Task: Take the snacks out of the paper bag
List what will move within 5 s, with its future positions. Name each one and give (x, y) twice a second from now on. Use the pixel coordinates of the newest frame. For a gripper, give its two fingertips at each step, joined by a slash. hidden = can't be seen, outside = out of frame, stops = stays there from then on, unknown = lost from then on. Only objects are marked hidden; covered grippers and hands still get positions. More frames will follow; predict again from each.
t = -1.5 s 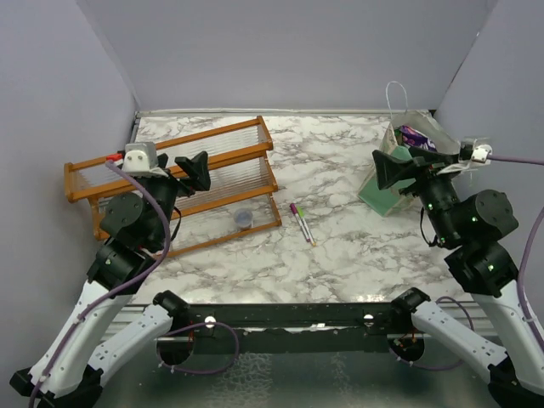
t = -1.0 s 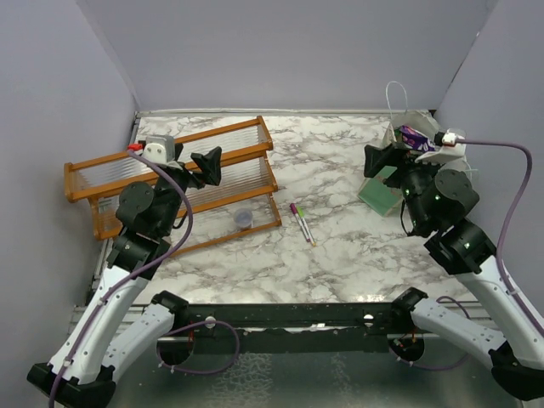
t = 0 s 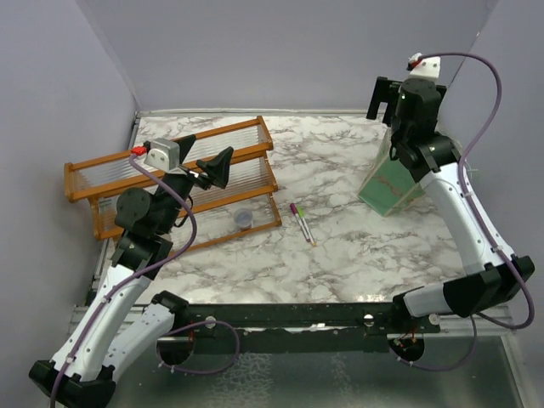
green paper bag: (403, 167) (402, 169) (400, 171) (385, 177) (374, 188) (367, 196) stops
purple snack packet: hidden hidden hidden (372, 154) hidden hidden (359, 174) stops
blue snack packet: hidden hidden hidden (397, 153) hidden hidden hidden (382, 180) (383, 180) (383, 180) hidden
robot's left gripper: (198, 134)/(232, 146) (196, 134)/(230, 146) (197, 135)/(231, 146) (201, 137)/(234, 146) (218, 151)/(246, 157) (257, 168)/(275, 171) (312, 194)/(331, 203) (333, 177)/(348, 182) (342, 172)/(347, 173) (337, 167)/(340, 168) (327, 165)/(327, 165)
robot's right gripper: (378, 100)/(416, 106) (371, 100)/(397, 104) (365, 113)/(366, 113) (347, 163)/(347, 163) (334, 186)/(334, 186) (315, 193)/(318, 188) (349, 186)/(377, 168) (386, 175)/(422, 169) (391, 179)/(427, 176) (387, 181)/(423, 176) (366, 187)/(395, 181)

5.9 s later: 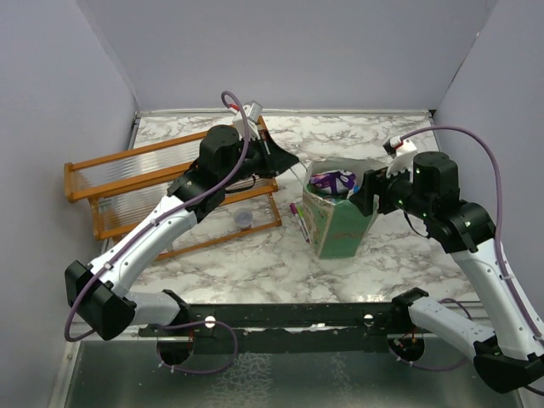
green paper bag: (340, 207) (343, 206) (334, 205) (333, 205) (335, 204) (336, 204) (338, 204) (349, 203) (333, 216) (328, 222) (328, 223)
purple snack packet: (332, 183) (338, 182) (329, 180) (329, 180) (329, 180) (330, 180) (331, 180) (342, 179) (331, 192) (328, 199) (328, 200)
blue snack packet: (356, 190) (360, 189) (351, 190) (350, 191) (352, 191) (353, 192) (354, 191) (367, 194) (352, 213) (345, 221) (345, 221)
robot's left gripper: (297, 157)/(297, 157) (318, 151)/(318, 151) (321, 146)/(321, 146) (329, 146)/(329, 146) (329, 146)/(329, 146) (329, 147)/(329, 147) (330, 147)/(330, 147) (331, 143)/(331, 143) (317, 149)/(317, 149) (316, 162)/(316, 162) (321, 164)/(321, 164)
robot's right gripper: (351, 197)/(372, 190) (352, 198)/(374, 190) (353, 193)/(369, 188) (356, 187)/(381, 183) (394, 158)/(418, 169) (393, 172)/(400, 177) (391, 176)/(392, 177) (399, 174)/(400, 174) (375, 207)/(376, 207) (376, 204)/(392, 207) (366, 205)/(380, 201)

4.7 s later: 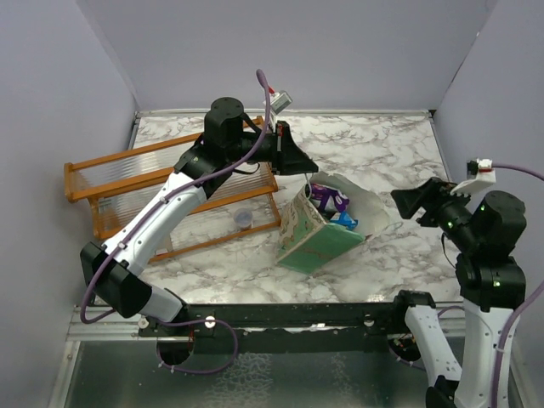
purple snack packet: (328, 200) (328, 200) (334, 202) (338, 206) (341, 208) (340, 208) (342, 210) (383, 193) (416, 167) (380, 122) (385, 142)
blue snack packet: (344, 222) (345, 221) (344, 219) hidden (343, 245) stops
robot's left gripper: (318, 167)/(318, 167) (324, 160)/(324, 160) (339, 163)/(339, 163) (343, 163)/(343, 163) (343, 163)/(343, 163) (343, 163)/(343, 163) (342, 164)/(342, 164) stops
robot's right gripper: (393, 191)/(414, 194) (356, 211)/(365, 208) (341, 234)/(345, 231) (322, 246)/(330, 241) (341, 224)/(356, 221) (344, 220)/(360, 218) (350, 219)/(351, 219) (362, 209)/(363, 209) (437, 184)/(439, 184) (387, 139)/(388, 139) (423, 148)/(425, 149)

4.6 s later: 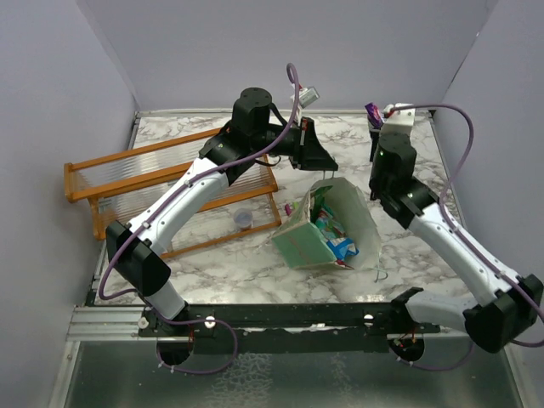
purple snack packet: (375, 118) (388, 148) (395, 166) (395, 163) stops
blue snack packet: (342, 248) (342, 248) (342, 248) (342, 251) (343, 253) (343, 254) (343, 255) (342, 258) (341, 262) (343, 253) (358, 233)
robot's left gripper: (338, 165)/(338, 165) (338, 167)/(338, 167) (338, 168)/(338, 168) (341, 178)/(341, 178) (347, 185)/(347, 185) stops
robot's right gripper: (388, 135)/(390, 136) (423, 154)/(424, 154) (373, 145)/(392, 149) (373, 169)/(393, 163) (348, 241)/(356, 221) (353, 227)/(361, 208) (349, 235)/(361, 228) (341, 247)/(356, 243) (333, 259)/(349, 254) (342, 255)/(345, 254) (347, 242)/(348, 241)

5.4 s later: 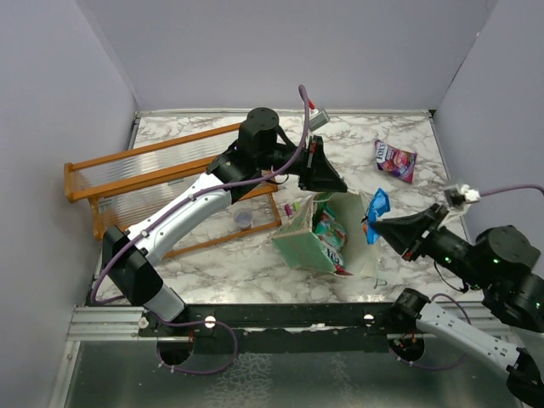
blue snack packet: (377, 214) (406, 149) (384, 117) (361, 145) (358, 154) stops
robot's right gripper: (372, 221)/(373, 220) (390, 152)/(391, 152) (376, 119)/(378, 119) (353, 156)/(354, 156) (360, 151)/(368, 150) (365, 147)/(378, 147) (356, 200)/(366, 190) (345, 215)/(352, 210) (340, 211)/(350, 212) (327, 214)/(337, 216) (310, 211)/(322, 215)

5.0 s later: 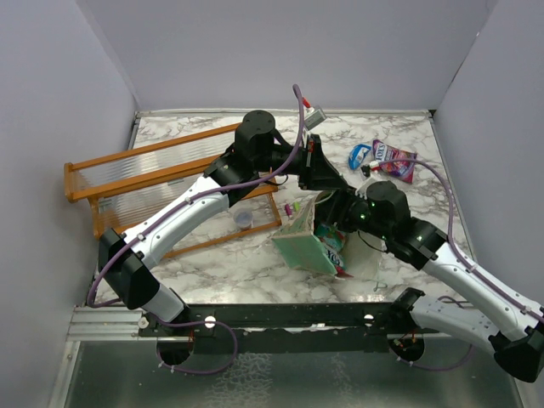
blue snack packet: (360, 156) (360, 156) (360, 156) (360, 156) (360, 156) (360, 156) (360, 156) (357, 157) (352, 159) (347, 161) (346, 161)
yellow-green snack packet: (319, 212) (319, 212) (322, 212) (331, 214) (340, 210) (374, 187) (395, 138) (387, 115) (377, 130) (371, 146) (377, 158)
robot's right gripper: (310, 211)/(322, 215) (307, 208)/(319, 215) (316, 214)/(318, 215) (326, 216)/(327, 217) (338, 212)/(339, 212) (381, 201)/(382, 200) (389, 134)/(391, 134) (386, 111)/(388, 111) (378, 134)/(378, 135) (377, 143)/(378, 144) (395, 136)/(404, 142)

